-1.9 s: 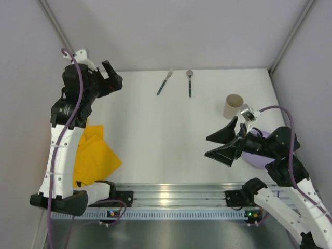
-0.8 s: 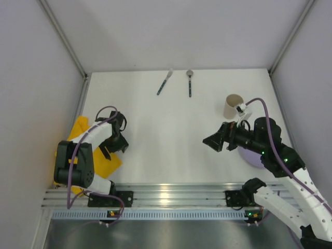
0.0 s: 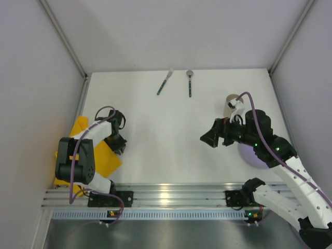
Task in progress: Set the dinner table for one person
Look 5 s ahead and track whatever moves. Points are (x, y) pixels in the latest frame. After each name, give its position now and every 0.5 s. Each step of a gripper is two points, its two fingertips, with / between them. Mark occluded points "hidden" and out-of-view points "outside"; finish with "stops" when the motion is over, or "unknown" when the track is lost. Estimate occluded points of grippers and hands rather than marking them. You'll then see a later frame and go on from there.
yellow cloth placemat: (86, 155) (84, 155) (84, 156) (118, 145) (155, 143) (168, 143) (168, 143) (168, 142) (168, 142) (167, 141) (167, 137)
robot's left gripper: (120, 154)/(121, 153) (105, 159)/(111, 155) (109, 157)/(109, 157) (145, 135)/(145, 135) (189, 142)/(205, 145) (147, 110)/(165, 105) (126, 136)/(142, 131) (133, 125)/(142, 122) (144, 125)/(147, 123) (144, 125)/(144, 125) (120, 129)/(120, 129)
robot's right gripper: (201, 137)/(215, 133) (202, 137)/(216, 133) (203, 139)/(218, 135) (213, 139)/(231, 135) (217, 139)/(236, 137) (201, 131)/(219, 129) (176, 115)/(191, 113) (170, 114)/(184, 115) (168, 117)/(173, 118) (175, 120)/(176, 120) (197, 112)/(197, 112)

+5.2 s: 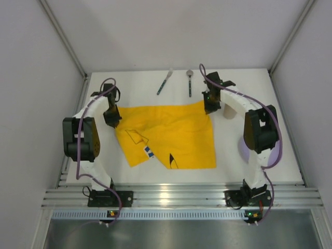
green-handled fork: (165, 82) (165, 82) (165, 82) (165, 82) (165, 82) (165, 82) (165, 82) (165, 82) (165, 82) (164, 82) (151, 98)
beige cup: (233, 106) (245, 106) (266, 107) (266, 111) (268, 118) (269, 124) stops
robot's left gripper: (115, 127)/(116, 127) (111, 130)/(121, 125) (131, 166)/(141, 162) (129, 163)/(137, 160) (126, 156)/(126, 156) (111, 149)/(111, 149) (101, 144)/(116, 136) (140, 98)/(153, 94) (158, 85)/(170, 83) (161, 86)/(162, 86) (156, 89)/(158, 89)
robot's right gripper: (207, 113)/(208, 113) (198, 106)/(215, 105) (198, 137)/(214, 136) (197, 143)/(213, 143) (194, 151)/(209, 151) (191, 147)/(206, 149) (203, 140)/(220, 141) (207, 122)/(225, 122) (209, 136)/(227, 138) (205, 127)/(223, 129) (205, 133)/(223, 133)

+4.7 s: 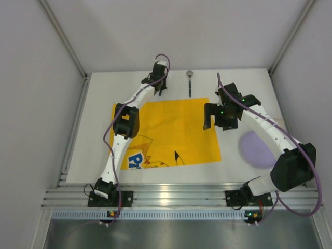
green-handled fork: (163, 81) (145, 107) (128, 132) (126, 137) (127, 139) stops
green-handled spoon: (190, 83) (190, 83) (190, 83) (190, 83) (190, 83) (190, 83) (191, 83) (194, 82) (202, 87) (207, 107) (199, 128)
robot's left gripper: (161, 86)/(162, 87) (152, 86)/(153, 86) (127, 136)/(128, 136) (126, 142)/(127, 142) (117, 134)/(134, 132) (125, 127)/(141, 125) (123, 129)/(139, 127) (122, 128)/(138, 126) (122, 126)/(137, 124) (124, 126)/(139, 122) (125, 130)/(140, 126)
robot's right gripper: (205, 128)/(223, 129) (203, 134)/(220, 134) (199, 132)/(215, 132) (199, 135)/(214, 135) (184, 99)/(200, 100) (185, 90)/(199, 92) (187, 92)/(200, 92) (195, 91)/(196, 91) (203, 94)/(203, 94) (204, 110)/(205, 110) (202, 138)/(202, 138)

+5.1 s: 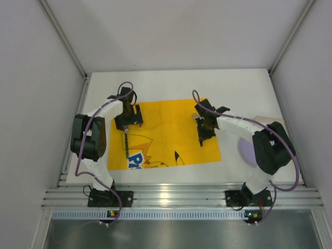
purple plate: (260, 149) (260, 149) (261, 149) (260, 150) (204, 110) (177, 118) (165, 139) (160, 147) stops
beige cup: (269, 125) (269, 125) (269, 125) hidden (279, 115) (287, 114) (289, 114) (289, 114) (289, 114) hidden (288, 113)
robot's left gripper: (125, 130)/(140, 126) (125, 130)/(140, 126) (127, 128)/(141, 124) (126, 127)/(141, 123) (123, 125)/(138, 121) (90, 132)/(104, 122) (98, 136)/(111, 126) (99, 134)/(112, 123) (110, 148)/(123, 138) (109, 144)/(123, 135) (110, 145)/(125, 136)
robot's right gripper: (201, 140)/(201, 140) (195, 141)/(212, 138) (232, 138)/(251, 141) (240, 147)/(241, 147) (188, 98)/(188, 98) (162, 125)/(162, 125) (151, 150)/(151, 150) (154, 141)/(167, 134) (250, 109)/(264, 121) (276, 115)/(286, 130) (277, 110)/(286, 121)

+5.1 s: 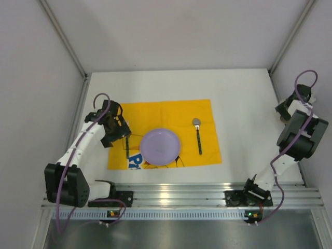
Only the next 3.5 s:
beige cup: (288, 113) (273, 100) (215, 85) (207, 105) (205, 104) (203, 102) stops
robot's left gripper: (113, 145)/(128, 137) (117, 150)/(132, 142) (120, 145)/(135, 138) (122, 141)/(137, 135) (122, 139)/(137, 133) (123, 134)/(138, 129) (125, 119)/(141, 113) (96, 117)/(114, 110)
robot's right gripper: (279, 112)/(282, 116) (276, 96)/(276, 96) (207, 91)/(207, 91) (199, 106)/(199, 106) (193, 111)/(207, 109) (190, 98)/(206, 96) (221, 98)/(242, 99) (233, 131)/(252, 135)

